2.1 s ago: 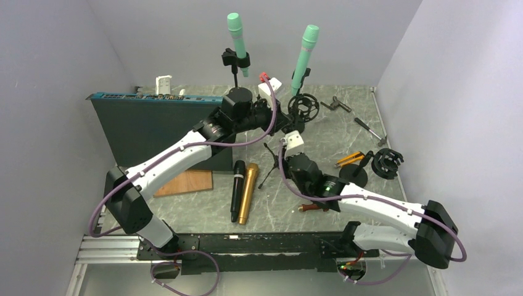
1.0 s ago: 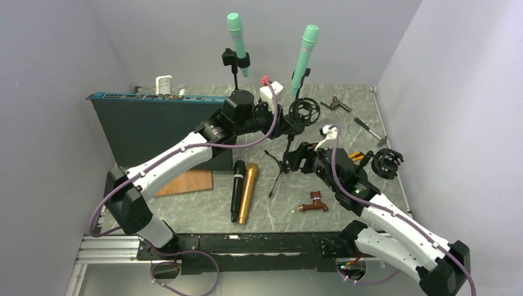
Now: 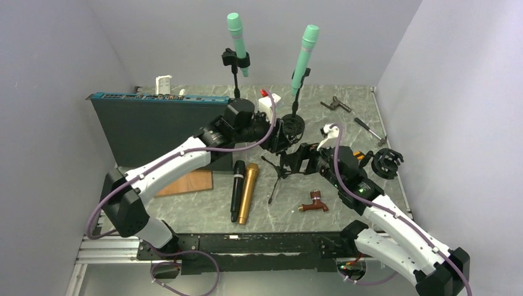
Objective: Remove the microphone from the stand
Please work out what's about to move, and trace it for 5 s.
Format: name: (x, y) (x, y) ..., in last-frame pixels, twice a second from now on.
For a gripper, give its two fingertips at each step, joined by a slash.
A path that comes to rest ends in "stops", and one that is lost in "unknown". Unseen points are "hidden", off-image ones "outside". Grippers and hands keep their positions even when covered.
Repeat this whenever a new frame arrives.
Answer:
black tripod stand with shock mount: (286, 156) (287, 156) (295, 155) (315, 139) (335, 122) (341, 117) stops
mint green microphone: (305, 59) (305, 59) (305, 59) (305, 59) (305, 59) (305, 59) (305, 59) (305, 59) (305, 59) (303, 65) (299, 77)
black round-base stand with clamp clip: (295, 105) (295, 105) (295, 105) (295, 105) (295, 105) (295, 105) (295, 105) (295, 105) (295, 105) (293, 112) (288, 124)
robot's left gripper: (281, 137)/(290, 144) (254, 117)/(263, 124) (247, 120)/(256, 127) (250, 125)/(259, 133) stops
robot's right gripper: (286, 156)/(304, 152) (274, 158)/(287, 154) (293, 154)/(298, 154) (321, 135)/(326, 136) (336, 116)/(341, 118) (336, 111)/(343, 113) (328, 103)/(349, 109) (307, 84)/(332, 90) (287, 67)/(312, 73) (295, 72)/(309, 74) (291, 82)/(301, 82)

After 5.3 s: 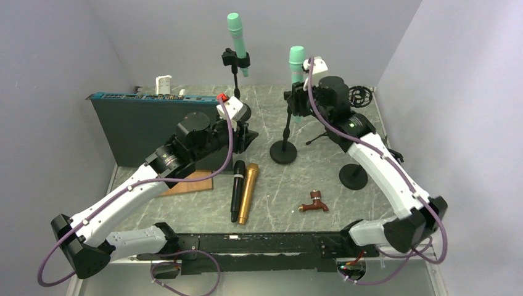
mint green microphone: (297, 83) (285, 110) (286, 118) (291, 115) (290, 116) (289, 117) (287, 121) (279, 125) stops
black round-base stand with clamp clip: (286, 131) (282, 154) (278, 159) (279, 157) (279, 157) (279, 157) (275, 160) (270, 163) stops
robot's left gripper: (249, 125)/(258, 133) (253, 126)/(262, 135) (261, 131)/(264, 147) (268, 136)/(270, 149) (265, 132)/(268, 144) (266, 132)/(269, 145) (267, 136)/(270, 147) (267, 137)/(270, 153) (267, 133)/(271, 148) (268, 137)/(270, 150) (269, 139)/(271, 152)
robot's right gripper: (289, 99)/(298, 96) (282, 132)/(288, 125) (279, 141)/(284, 133) (278, 144)/(297, 128) (273, 127)/(300, 120) (287, 119)/(296, 118) (282, 125)/(290, 121) (270, 132)/(277, 125) stops

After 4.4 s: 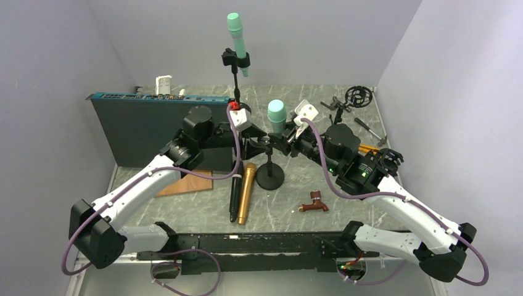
mint green microphone: (279, 126) (278, 126) (278, 129) (287, 148) (297, 167) (286, 188) (266, 191) (256, 198) (256, 199) (254, 203) (253, 206)
black round-base stand with clamp clip: (270, 163) (270, 164) (271, 165) (271, 157) (272, 150) (274, 137) (274, 136) (274, 137) (273, 141) (272, 147) (272, 149)
robot's left gripper: (267, 135)/(270, 148) (269, 139)/(271, 152) (269, 142)/(270, 149) (272, 142)/(274, 150) (269, 130)/(273, 137) (273, 111)/(279, 117) (274, 111)/(280, 117) (276, 112)/(283, 121) (273, 114)/(281, 124) (273, 118)/(281, 128) (273, 119)/(281, 128)
robot's right gripper: (269, 133)/(276, 126) (269, 133)/(276, 126) (268, 135)/(274, 128) (298, 120)/(306, 114) (301, 157)/(309, 155) (278, 189)/(284, 189) (257, 190)/(265, 191) (253, 189)/(270, 190) (274, 152)/(293, 152) (288, 122)/(305, 128) (275, 112)/(287, 119)

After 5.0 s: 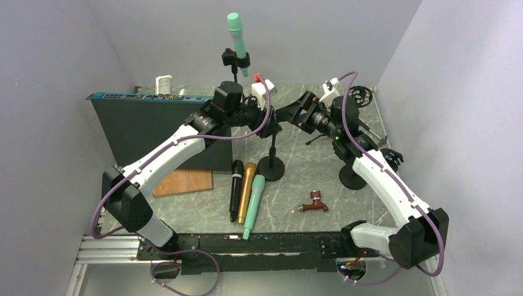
black round-base stand with clamp clip: (272, 149) (274, 149) (275, 150) (280, 145) (291, 128) (297, 115) (299, 101) (301, 101) (302, 100) (304, 106) (305, 107)
robot's left gripper: (273, 119)/(281, 128) (271, 111)/(281, 121) (254, 100)/(266, 110) (235, 107)/(256, 126) (224, 103)/(247, 121) stops
robot's right gripper: (276, 111)/(288, 119) (278, 114)/(283, 117) (280, 113)/(285, 116) (283, 109)/(288, 112) (291, 84)/(296, 88) (300, 68)/(304, 73) (306, 56)/(310, 60) (312, 72)/(315, 76) (313, 70)/(317, 74) (310, 85)/(315, 89) (308, 82)/(321, 91)

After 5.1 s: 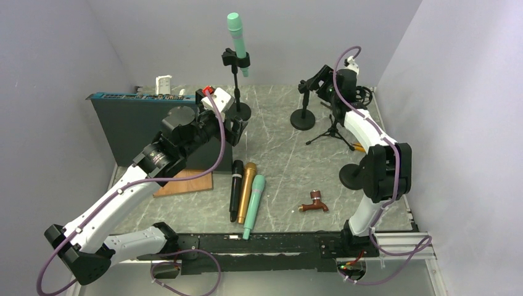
mint green microphone: (239, 43) (239, 43) (239, 43) (239, 43) (239, 43) (242, 42) (264, 59) (294, 98) (299, 109) stops
black round-base stand with ring holder: (237, 86) (237, 86) (237, 86) (237, 86) (237, 86) (239, 86) (259, 104) (283, 140) (286, 149) stops
robot's left gripper: (223, 104)/(246, 121) (229, 107)/(251, 124) (221, 97)/(244, 109) (210, 43)/(232, 48) (226, 38)/(243, 43) (242, 41)/(245, 42) (262, 57)/(266, 59) (294, 97)/(298, 101) (293, 109)/(301, 114) (282, 114)/(294, 120) (255, 104)/(274, 119)
robot's right gripper: (307, 82)/(321, 91) (310, 95)/(330, 104) (288, 143)/(303, 145) (297, 149)/(312, 146) (301, 153)/(318, 150) (301, 153)/(318, 151) (302, 152)/(319, 152) (307, 150)/(326, 150) (313, 145)/(335, 143) (307, 125)/(330, 122) (282, 120)/(307, 116)

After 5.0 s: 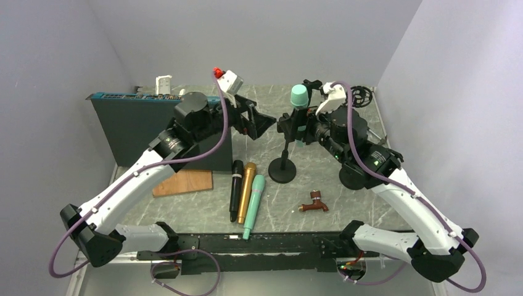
mint green microphone: (300, 113) (301, 111) (297, 114) (290, 118) (291, 119) (293, 117) (309, 113) (345, 109) (352, 117) (352, 118) (348, 120)
black round-base stand with ring holder: (286, 150) (284, 148) (284, 150) (278, 154) stops
robot's left gripper: (257, 104)/(275, 119) (245, 112)/(263, 132) (261, 128)/(268, 156) (268, 113)/(272, 138) (274, 124)/(276, 146) (276, 132)/(277, 139) (277, 132)/(280, 142) (276, 130)/(279, 143) (274, 129)/(279, 142) (272, 125)/(280, 146) (268, 104)/(280, 123)
robot's right gripper: (282, 121)/(307, 117) (293, 111)/(302, 110) (287, 119)/(294, 113) (280, 126)/(285, 118) (280, 126)/(285, 119) (282, 128)/(287, 121) (295, 113)/(303, 108) (357, 91)/(368, 90) (337, 116)/(347, 115) (337, 118)/(347, 116) (332, 119)/(341, 118)

